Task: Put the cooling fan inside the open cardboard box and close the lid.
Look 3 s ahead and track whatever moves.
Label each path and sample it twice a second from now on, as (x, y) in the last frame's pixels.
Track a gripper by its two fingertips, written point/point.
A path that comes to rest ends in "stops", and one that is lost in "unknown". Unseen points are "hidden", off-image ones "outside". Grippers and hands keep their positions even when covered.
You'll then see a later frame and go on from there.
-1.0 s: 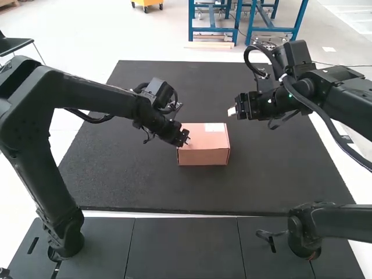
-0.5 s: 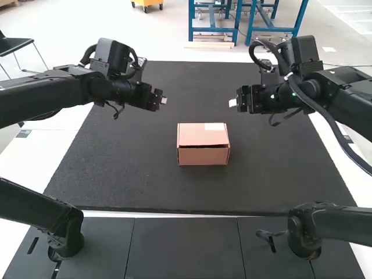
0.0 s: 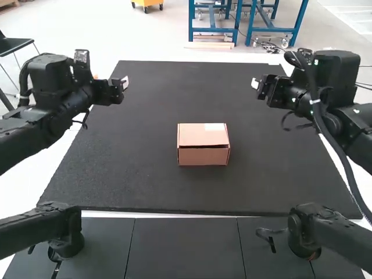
robot's left gripper: (97, 80)/(125, 81) (90, 110)/(117, 113) (91, 113)/(118, 119) (91, 128)/(118, 133) (92, 131)/(119, 137) (92, 130)/(119, 140) (83, 132)/(112, 134)
robot's right gripper: (255, 83)/(283, 85) (275, 103)/(304, 106) (272, 118)/(300, 119) (269, 131)/(296, 131) (267, 134)/(294, 135) (267, 134)/(294, 135) (272, 133)/(299, 136)

